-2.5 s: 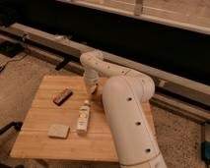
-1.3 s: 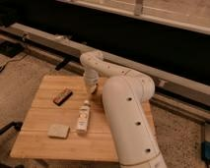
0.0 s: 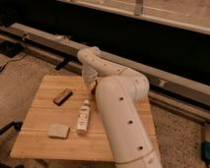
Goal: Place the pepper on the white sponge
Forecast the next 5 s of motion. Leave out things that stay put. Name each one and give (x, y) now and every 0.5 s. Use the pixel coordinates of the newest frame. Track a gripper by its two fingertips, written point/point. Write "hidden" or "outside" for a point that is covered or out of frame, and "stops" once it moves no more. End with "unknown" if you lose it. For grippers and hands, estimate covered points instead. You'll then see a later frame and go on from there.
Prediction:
robot's right gripper: (90, 93)/(88, 92) (91, 87)/(90, 86) (94, 88)/(87, 85) (97, 90)/(84, 82) (105, 91)/(91, 83) (107, 91)/(93, 83) (104, 92)/(90, 85) (104, 93)/(90, 85) (104, 93)/(90, 85) (104, 93)/(90, 85) (102, 94)/(87, 87)

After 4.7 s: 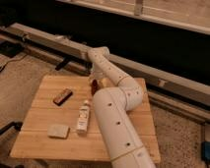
dark red pepper: (95, 87) (95, 87) (95, 87) (95, 87) (94, 87) (94, 88) (93, 88) hidden (82, 93) (68, 100) (61, 103)
robot's right gripper: (104, 93)/(90, 85) (103, 93)/(88, 87) (102, 93)/(87, 86) (102, 93)/(87, 87) (102, 93)/(86, 89) (98, 93)/(90, 91) (94, 92)/(93, 91) (93, 92)/(92, 92) (85, 97)/(84, 96) (71, 103)/(69, 103) (63, 108)/(62, 108)

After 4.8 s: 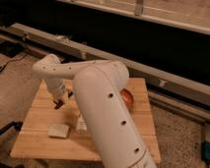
dark red pepper: (60, 103) (61, 104) (60, 104) (57, 111) (53, 119) (49, 129) (49, 135) (51, 136) (52, 135) (59, 145) (62, 150)
robot's right gripper: (64, 106)/(63, 106) (64, 109)/(63, 108) (64, 109)/(63, 108) (63, 111)/(61, 111) (57, 122)/(55, 122) (52, 133)/(50, 133) (52, 139)/(51, 139) (58, 140)/(48, 139) (65, 138)/(43, 137) stops

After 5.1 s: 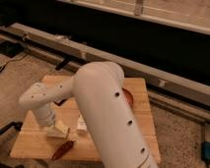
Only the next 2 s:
robot's right gripper: (65, 138)/(43, 136) (65, 137)/(44, 135) (65, 137)/(44, 135) (69, 135)/(47, 134) (68, 149)/(45, 145)

